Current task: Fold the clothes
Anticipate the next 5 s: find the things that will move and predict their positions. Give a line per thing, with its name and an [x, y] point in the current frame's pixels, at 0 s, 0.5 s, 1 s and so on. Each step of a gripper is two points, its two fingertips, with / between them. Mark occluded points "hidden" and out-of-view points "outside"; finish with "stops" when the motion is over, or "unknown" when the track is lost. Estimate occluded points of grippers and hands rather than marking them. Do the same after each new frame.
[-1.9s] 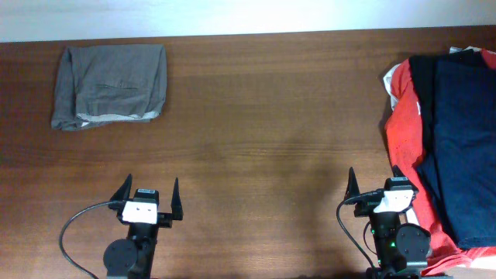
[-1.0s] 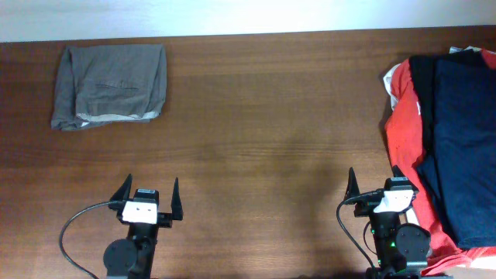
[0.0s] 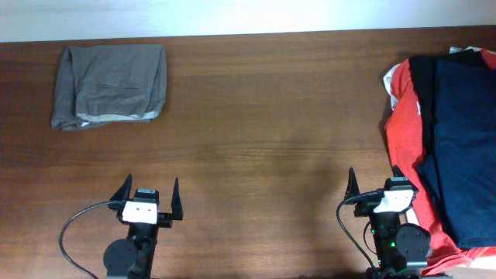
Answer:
navy blue shorts: [467, 151] [467, 151] [467, 151] [461, 149] [445, 142] [429, 136] [314, 152] [288, 155] [271, 155] [254, 160] [251, 161]
robot's right gripper: [353, 169]/[394, 167] [352, 165]/[394, 160] [375, 75]/[425, 70] [422, 72]/[450, 74] [435, 84]/[449, 86] [382, 46]/[383, 46] [203, 144]/[211, 139] [255, 128]/[274, 126] [273, 133]/[273, 133] [283, 112]/[288, 111] [326, 139]/[339, 138]

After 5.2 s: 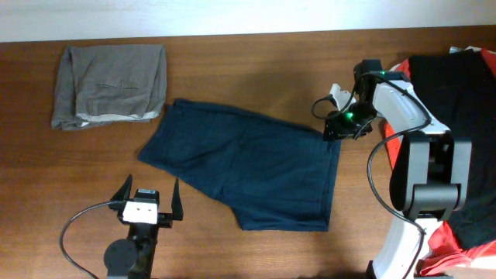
navy blue shorts: [251, 161] [251, 161] [251, 161] [257, 158] [264, 153] [270, 150] [270, 150] [270, 150] [270, 150] [270, 150] [269, 146]
robot's left gripper: [132, 175]/[175, 179] [132, 175]/[175, 179] [132, 175]/[175, 179] [132, 173]/[176, 179] [166, 129]/[176, 130] [175, 108]/[196, 113] [172, 108]/[190, 113] [175, 105]/[191, 110] [184, 110]/[191, 112] [182, 105]/[182, 105] [191, 152]/[191, 152]
robot's right gripper: [325, 138]/[337, 137] [323, 143]/[333, 141] [329, 142]/[329, 142] [329, 142]/[329, 142] [331, 147]/[331, 147] [341, 119]/[342, 118] [341, 119]/[342, 119] [341, 119]/[342, 119] [341, 119]/[342, 119] [331, 114]/[331, 114] [330, 153]/[330, 153]

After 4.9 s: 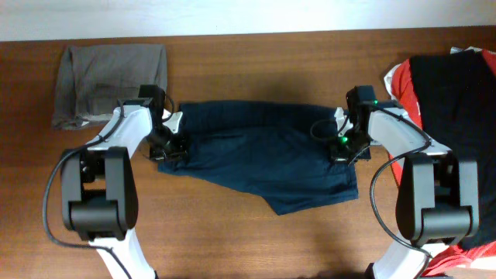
navy blue shorts: [270, 151] [268, 124] [262, 124] [265, 146] [265, 146] [264, 154] [262, 163] [262, 164] [251, 164] [247, 166] [244, 168]
robot's left gripper: [188, 158]/[188, 158] [192, 112]/[192, 112] [167, 164]/[167, 164] [130, 151]/[155, 147] [223, 185]/[223, 185] [214, 212]/[214, 212] [193, 161]/[193, 161] [179, 159]/[194, 156] [180, 154]/[180, 154] [175, 163]/[175, 163] [172, 163]/[172, 163]
robot's right gripper: [332, 161]/[333, 161] [330, 102]/[330, 102] [351, 175]/[351, 175] [341, 201]/[372, 207] [339, 214]/[339, 214] [337, 228]/[341, 229] [336, 185]/[340, 187] [349, 176]/[352, 177] [352, 175]/[355, 176] [328, 166]/[328, 166] [343, 164]/[343, 164]

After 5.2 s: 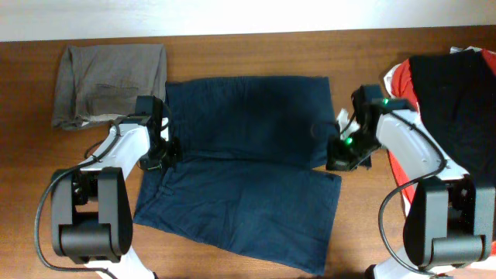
navy blue shorts: [243, 169] [248, 166] [254, 162] [255, 161] [256, 161] [257, 159] [257, 159] [257, 159] [258, 159] stops
robot's left gripper: [172, 163]/[172, 163] [173, 162]/[173, 162] [163, 122]/[190, 115] [225, 145]/[225, 145] [231, 155]/[231, 155] [231, 155]/[231, 155] [213, 159]/[213, 159] [214, 189]/[214, 189] [183, 128]/[183, 128] [148, 142]/[148, 142] [149, 150]/[149, 150]
robot's right gripper: [328, 169]/[328, 169] [336, 179]/[336, 179] [350, 155]/[354, 157] [269, 157]/[269, 157] [278, 174]/[278, 174] [334, 174]/[334, 174] [286, 190]/[286, 190] [314, 228]/[315, 228] [340, 127]/[341, 127] [351, 144]/[351, 144] [346, 161]/[347, 161]

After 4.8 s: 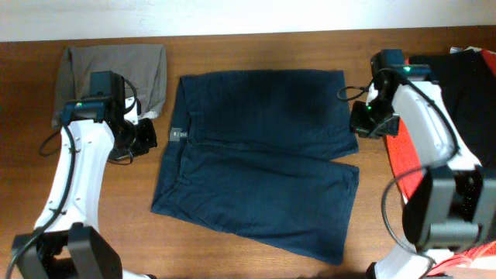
navy blue shorts: [260, 160] [260, 160] [260, 160] [260, 160] [260, 160] [260, 160] [260, 160] [260, 160] [260, 160] [260, 160] [264, 144]
robot's left gripper: [148, 148]/[148, 148] [161, 176]/[161, 176] [160, 180]/[165, 178] [159, 180]/[166, 178] [158, 179]/[167, 177] [158, 179]/[167, 176] [157, 180]/[169, 176] [155, 214]/[175, 205] [161, 217]/[174, 208] [166, 211]/[166, 211] [166, 182]/[166, 182]
robot's right gripper: [361, 134]/[361, 135] [323, 242]/[324, 242] [293, 252]/[321, 240] [297, 236]/[310, 223] [279, 251]/[287, 233] [285, 248]/[293, 232] [273, 254]/[279, 234] [282, 244]/[283, 240] [282, 244]/[283, 240] [282, 242]/[282, 241] [289, 220]/[289, 220]

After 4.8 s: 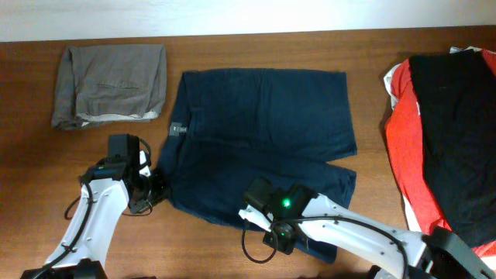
navy blue shorts: [261, 157] [267, 124] [266, 115] [266, 113] [266, 113] [270, 126] [270, 129] [269, 131] [269, 133] [267, 143] [265, 150]
robot's left gripper: [165, 195]/[165, 195] [167, 127]/[167, 127] [179, 85]/[179, 85] [182, 82]/[210, 75] [219, 123]/[219, 123] [226, 143]/[226, 143] [198, 118]/[198, 118] [208, 94]/[208, 94] [219, 95]/[219, 95] [209, 100]/[209, 100] [232, 143]/[232, 143]
robot's right gripper: [279, 236]/[280, 236] [297, 148]/[297, 148] [305, 90]/[305, 90] [288, 78]/[318, 59] [307, 150]/[307, 150] [340, 179]/[340, 179] [324, 137]/[324, 137] [337, 116]/[338, 116] [315, 108]/[315, 108] [293, 108]/[293, 108] [270, 174]/[270, 174]

